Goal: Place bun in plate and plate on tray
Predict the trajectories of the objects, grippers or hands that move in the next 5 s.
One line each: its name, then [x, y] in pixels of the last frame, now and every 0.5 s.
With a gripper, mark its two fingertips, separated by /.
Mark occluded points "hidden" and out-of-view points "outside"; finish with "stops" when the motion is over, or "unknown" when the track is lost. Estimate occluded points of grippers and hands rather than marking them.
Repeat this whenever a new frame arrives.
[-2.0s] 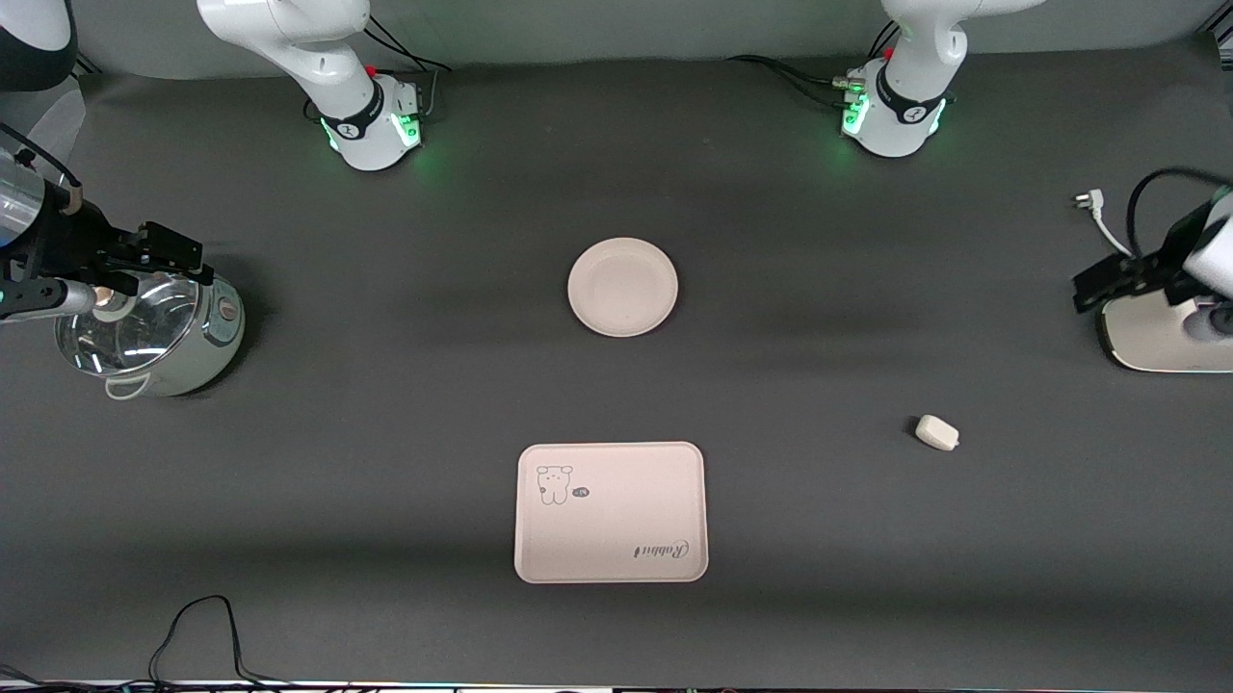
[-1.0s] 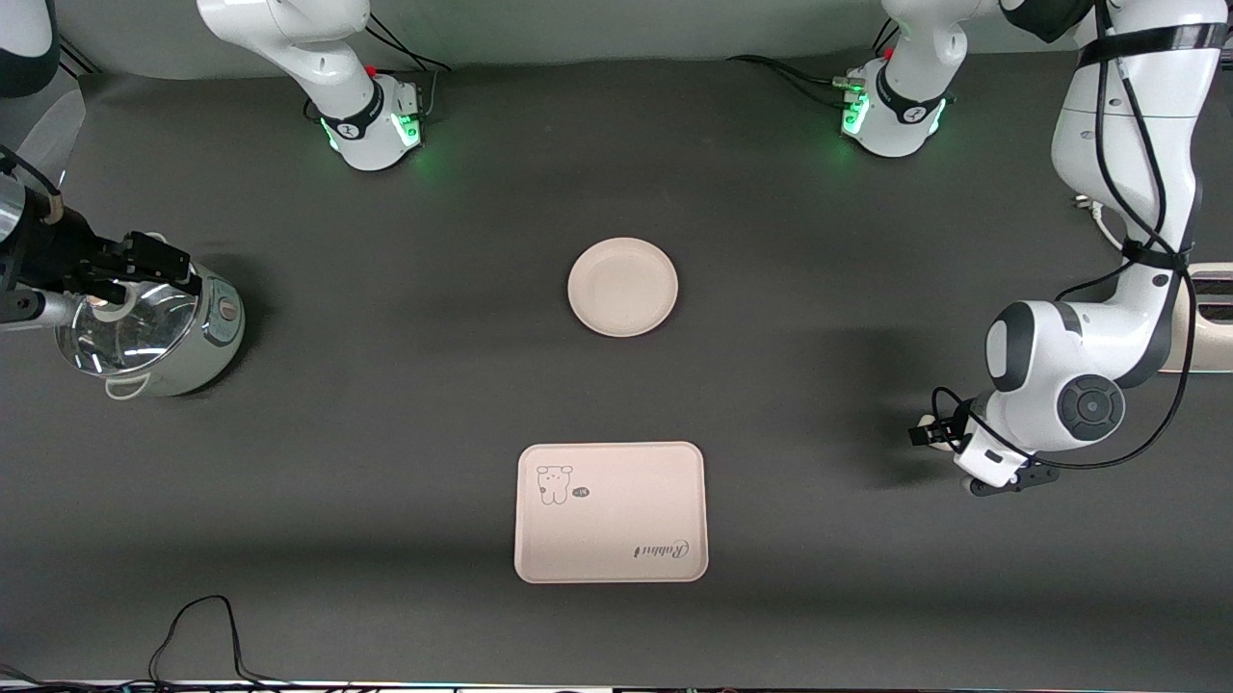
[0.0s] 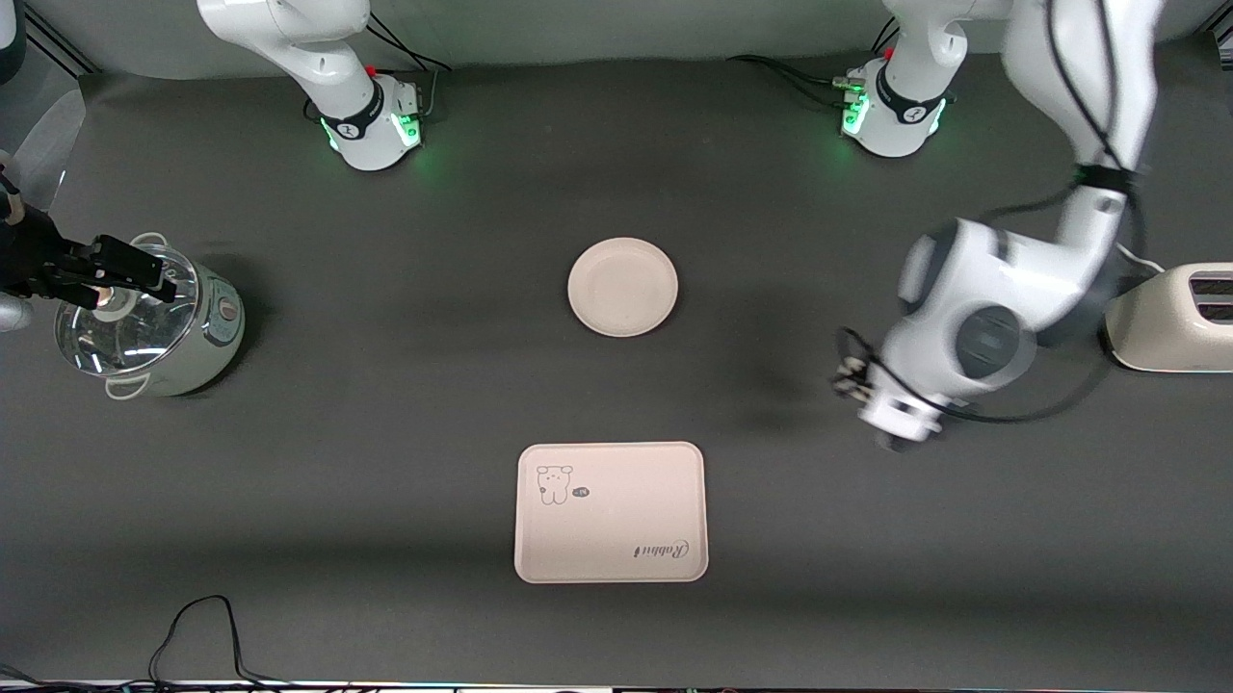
small white bun: [853, 377] hidden hidden hidden hidden [653, 275] stops
robot's left gripper: [848, 375]/[852, 373] [654, 301]/[657, 299] [616, 285]/[643, 273] [648, 288]/[701, 265] [920, 311]/[994, 292] [1047, 309]/[1127, 302] [1094, 318]/[1173, 306] stops
robot's right gripper: [101, 302]/[172, 296] [141, 306]/[165, 306] [155, 313]/[173, 313] [240, 349]/[299, 347] [390, 366]/[444, 358] [485, 331]/[538, 327] [523, 300]/[572, 296] [541, 291]/[589, 287] [543, 283]/[588, 279] [555, 274]/[578, 274] [566, 272]/[574, 273]

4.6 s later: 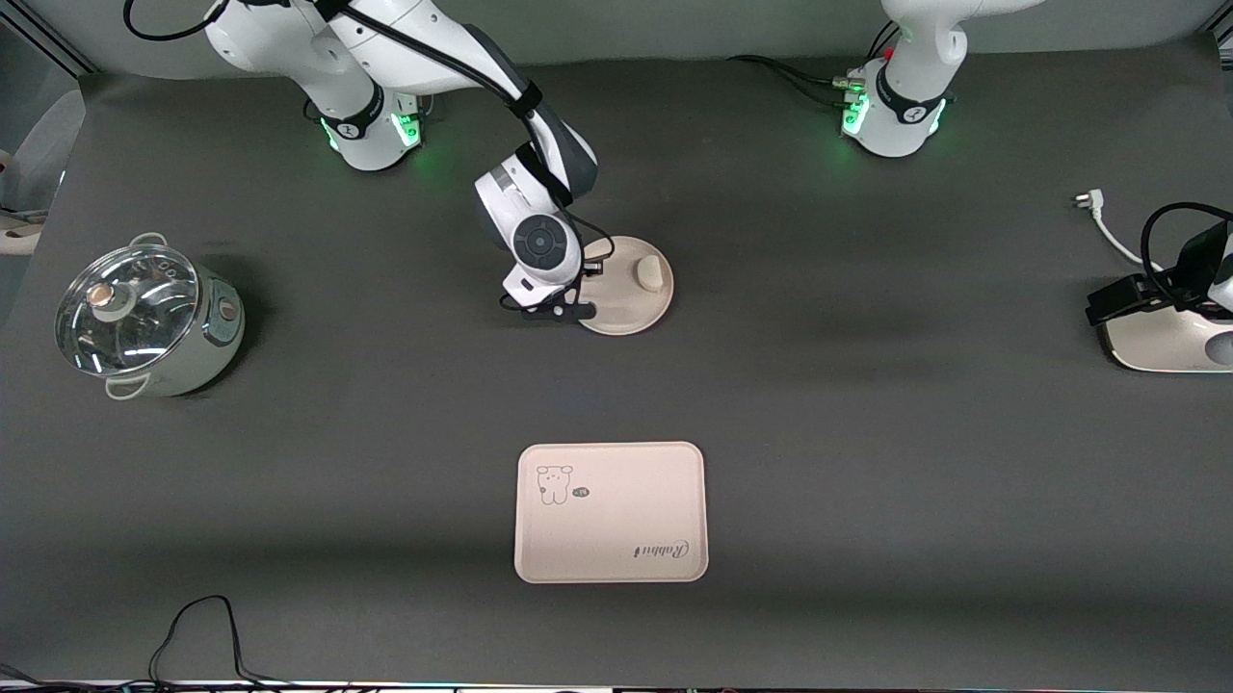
small white bun: [649, 271] [649, 266] [653, 266] [644, 290] [633, 318] [630, 378] [642, 429] [645, 487] [649, 492] [653, 504] [653, 504]
round cream plate: [618, 285] [620, 283] [624, 285] [612, 307] [599, 332] [588, 389] [601, 442] [605, 497] [610, 500] stops
robot's left gripper: [1094, 317]/[1173, 304] [1095, 316]/[1174, 303] [1101, 314]/[1180, 303] [1123, 308]/[1201, 298] [1118, 301]/[1197, 293] [1102, 304]/[1180, 298] stops
robot's right gripper: [558, 273]/[578, 273] [568, 273]/[574, 273] [573, 275]/[577, 275] [561, 288]/[564, 288] [542, 310]/[545, 311] [528, 365]/[531, 365] [544, 420]/[546, 421] [552, 469]/[554, 470] [559, 473]/[561, 474] [543, 471]/[573, 481] [473, 467]/[522, 481]

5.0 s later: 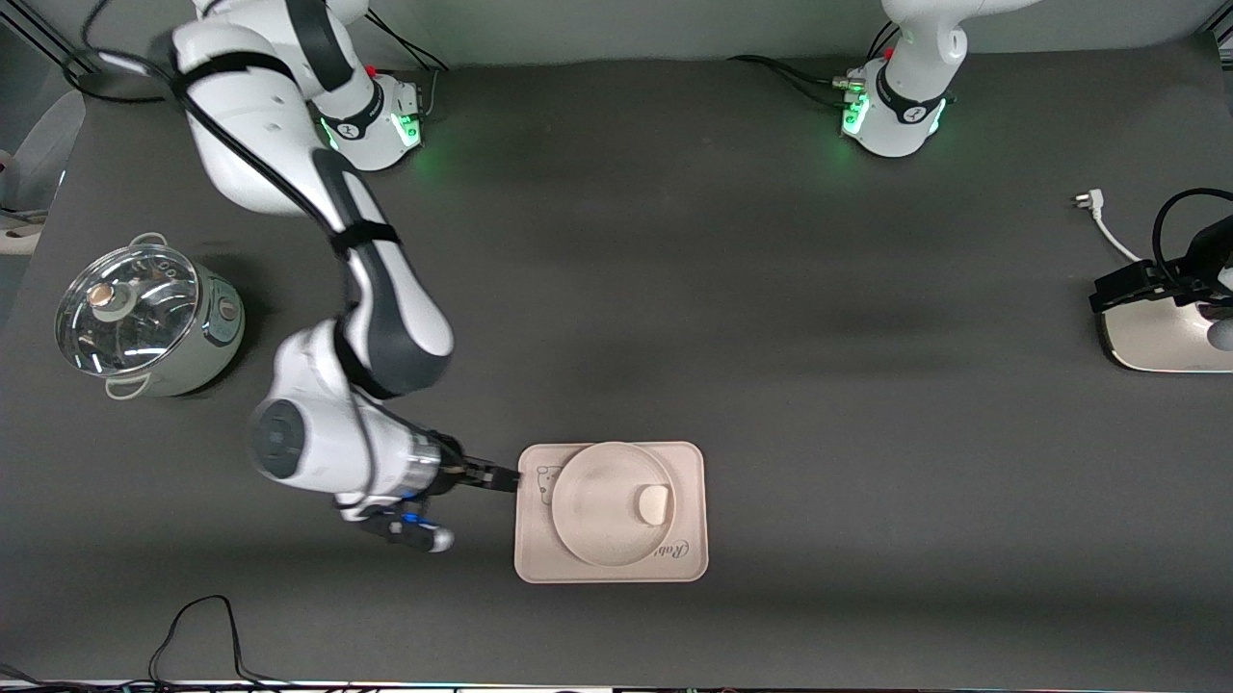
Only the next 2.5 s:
robot's right gripper: [467, 467]/[517, 481] [306, 431]/[369, 438] [204, 382]/[274, 387] [122, 320]/[194, 314] [124, 317]/[195, 309] [111, 318]/[183, 312]

